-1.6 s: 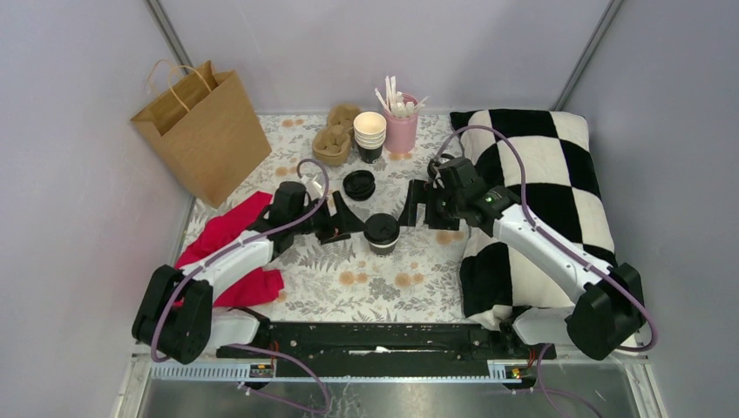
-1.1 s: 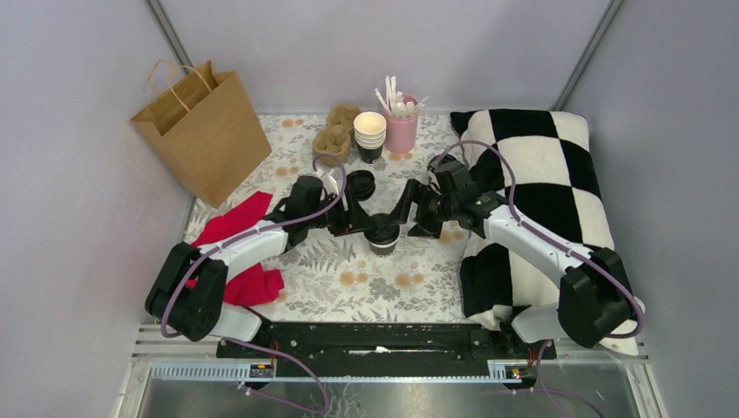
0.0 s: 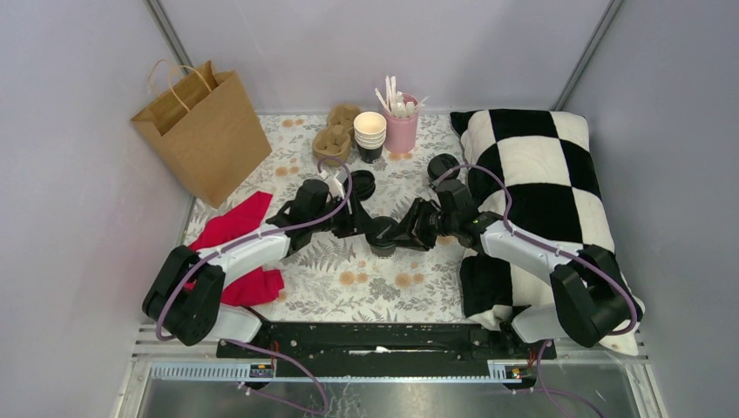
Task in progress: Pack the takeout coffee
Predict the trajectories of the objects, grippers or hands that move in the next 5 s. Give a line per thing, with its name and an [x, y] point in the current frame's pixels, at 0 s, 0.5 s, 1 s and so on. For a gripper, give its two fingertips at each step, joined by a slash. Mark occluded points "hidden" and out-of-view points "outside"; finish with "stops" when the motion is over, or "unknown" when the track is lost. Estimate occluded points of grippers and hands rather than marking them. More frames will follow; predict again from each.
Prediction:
robot's left gripper: [368, 229]/[379, 226] [366, 230]/[380, 227] [365, 230]/[378, 227] [362, 232]/[377, 227] [362, 222]/[376, 215] [362, 231]/[371, 225] [362, 232]/[371, 226] [363, 234]/[372, 228] [357, 242]/[372, 235] [356, 249]/[368, 242] [357, 248]/[366, 243]

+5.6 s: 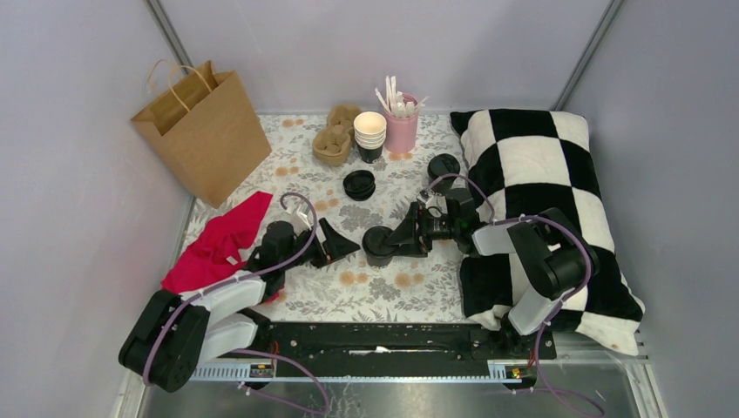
robot's left gripper: [346, 254]/[359, 246] [348, 254]/[361, 245] [350, 249]/[360, 242] [350, 249]/[361, 241] [350, 244]/[360, 239] [353, 239]/[360, 235] [360, 231]/[367, 227] [354, 231]/[366, 226] [347, 232]/[369, 227] [345, 231]/[368, 227] [367, 242]/[380, 239]
robot's right gripper: [386, 242]/[394, 252] [384, 242]/[393, 253] [383, 242]/[393, 253] [383, 242]/[393, 253] [382, 242]/[392, 253] [383, 241]/[392, 253] [383, 240]/[393, 253] [383, 239]/[394, 250] [382, 236]/[398, 247] [388, 225]/[409, 230] [389, 231]/[405, 235]

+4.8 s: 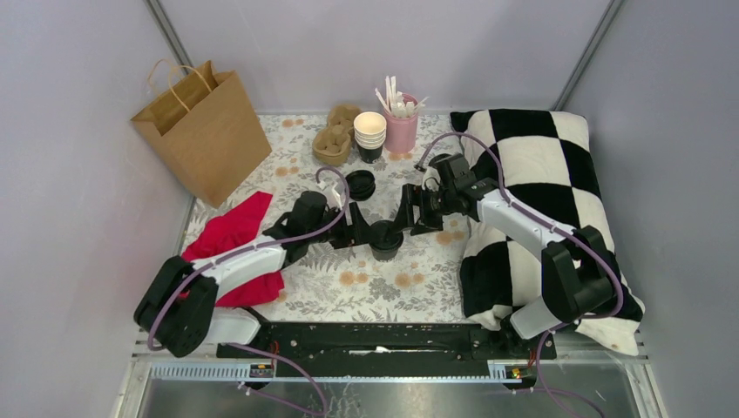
robot's left gripper: [364, 240]/[379, 236] [373, 258]/[387, 254] [371, 251]/[389, 247] [365, 246]/[382, 240] [368, 248]/[383, 243] [368, 245]/[384, 241] [370, 243]/[384, 239] [368, 243]/[384, 239] [358, 222]/[380, 220] [318, 226]/[345, 226] [316, 233]/[343, 231]
robot's right gripper: [391, 230]/[410, 233] [382, 226]/[396, 232] [377, 218]/[397, 224] [393, 225]/[409, 233] [393, 241]/[400, 249] [391, 231]/[401, 240] [391, 230]/[403, 240] [389, 232]/[401, 242] [387, 218]/[411, 217] [375, 237]/[404, 221] [370, 241]/[399, 223]

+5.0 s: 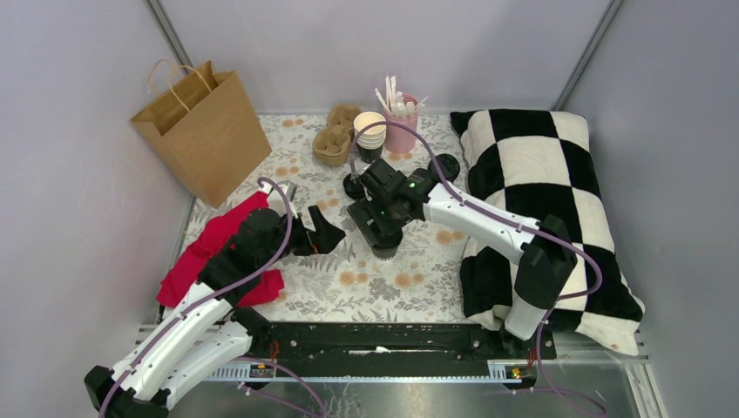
black lidded coffee cup: [386, 238] [386, 238] [386, 238] [386, 238] [386, 238] [392, 234] [428, 213] [450, 200] stops
robot's left gripper: [316, 233]/[343, 232] [317, 236]/[343, 234] [316, 236]/[343, 235] [317, 237]/[343, 235] [316, 236]/[342, 235] [316, 236]/[342, 235] [314, 239]/[341, 237] [313, 240]/[340, 239] [312, 231]/[340, 230] [318, 189]/[347, 184] [316, 166]/[330, 146]
robot's right gripper: [370, 241]/[398, 223] [369, 244]/[396, 225] [370, 241]/[396, 223] [370, 239]/[398, 220] [371, 240]/[397, 222] [373, 237]/[398, 221] [415, 211]/[443, 202] [438, 194]/[467, 190] [434, 195]/[466, 190] [427, 182]/[460, 179] [430, 190]/[462, 188]

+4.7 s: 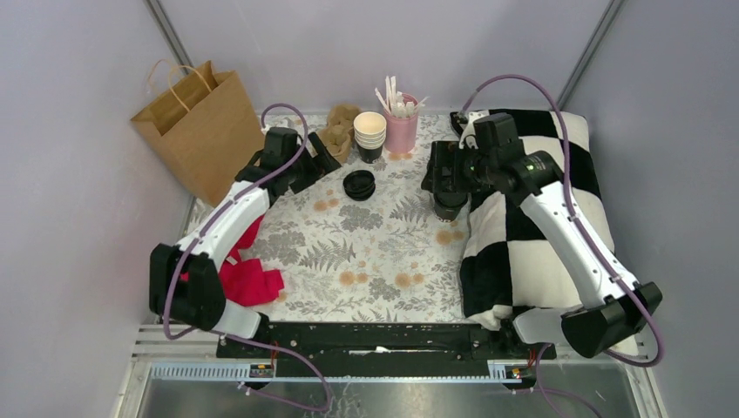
cardboard cup carrier: [337, 132] [337, 132] [337, 132] [337, 132] [338, 130] [331, 113] [323, 94] [355, 92] [368, 136] [374, 167] [372, 166]
robot's left gripper: [316, 180]/[339, 164] [319, 169]/[327, 151] [323, 165]/[326, 155] [321, 154]/[323, 146] [322, 152]/[324, 145] [323, 147]/[323, 146] [306, 116]/[306, 116] [320, 110]/[320, 110] [330, 160]/[330, 160] [335, 175]/[335, 175] [333, 176]/[333, 176]
robot's right gripper: [423, 185]/[455, 184] [438, 196]/[472, 193] [437, 193]/[471, 189] [437, 190]/[471, 183] [437, 188]/[471, 182] [437, 187]/[471, 180] [437, 187]/[471, 180] [417, 165]/[449, 160] [402, 138]/[430, 138] [415, 155]/[426, 157] [413, 155]/[422, 157]

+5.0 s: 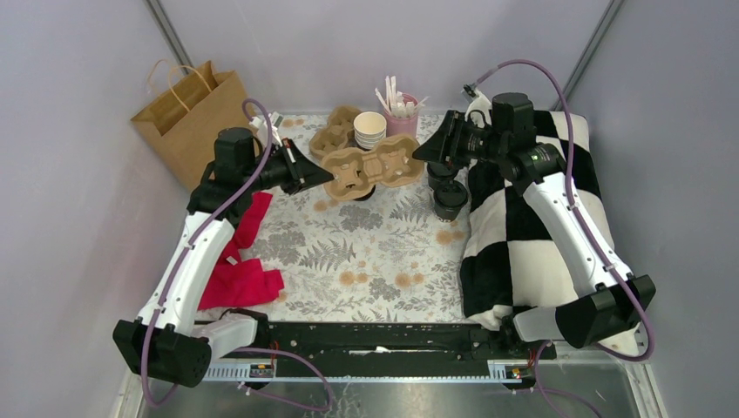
cardboard cup carrier: [372, 166] [375, 170] [376, 174] [376, 174] [376, 176] [389, 178] [412, 182] [426, 182] [422, 175] [417, 179] [415, 182]
brown paper bag: [204, 134] [204, 134] [204, 134] [204, 134] [204, 134] [204, 134] [204, 134] [204, 134] [207, 134] [216, 136] [245, 156]
robot's left gripper: [333, 176]/[333, 176] [335, 178]/[335, 178] [336, 181]/[336, 181] [335, 182]/[335, 182] [336, 182]/[336, 182] [301, 166]/[321, 154] [206, 116]/[235, 96] [159, 97]/[192, 82] [181, 99]/[187, 96] [181, 81]/[181, 81] [206, 75]/[206, 75]
robot's right gripper: [413, 154]/[422, 157] [414, 158]/[420, 161] [417, 156]/[421, 160] [417, 164]/[418, 165] [419, 162]/[419, 163] [429, 161]/[429, 161] [452, 173]/[452, 173] [456, 165]/[456, 165] [450, 158]/[450, 158] [446, 160]/[446, 160] [447, 166]/[447, 166]

